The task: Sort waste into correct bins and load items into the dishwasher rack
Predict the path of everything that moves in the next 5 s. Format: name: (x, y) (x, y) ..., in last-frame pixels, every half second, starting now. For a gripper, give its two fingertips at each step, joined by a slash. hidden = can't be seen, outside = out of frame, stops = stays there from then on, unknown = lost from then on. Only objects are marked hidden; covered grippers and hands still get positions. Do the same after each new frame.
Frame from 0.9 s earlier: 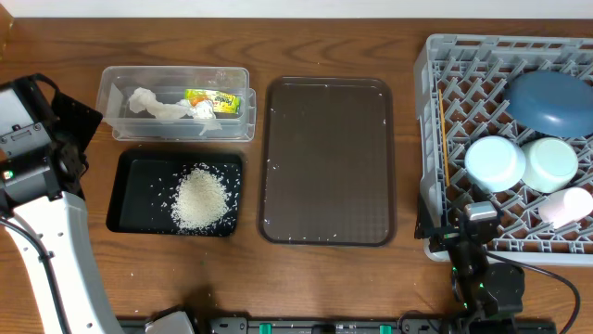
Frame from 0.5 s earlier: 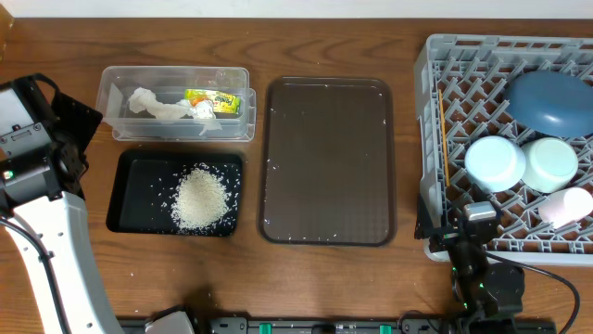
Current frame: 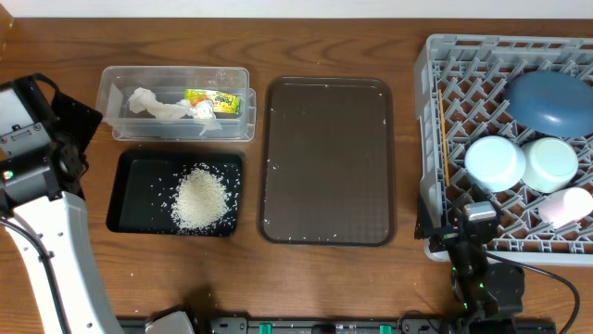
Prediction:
robot's left gripper: (46, 158)/(75, 111) (46, 158)/(75, 111) (63, 203)/(96, 156) (133, 189)/(169, 158) (157, 201)/(191, 181) (153, 201)/(192, 186) (147, 197)/(190, 185) (145, 196)/(191, 186) (145, 196)/(191, 186) (145, 196)/(191, 186) (153, 192)/(201, 188)

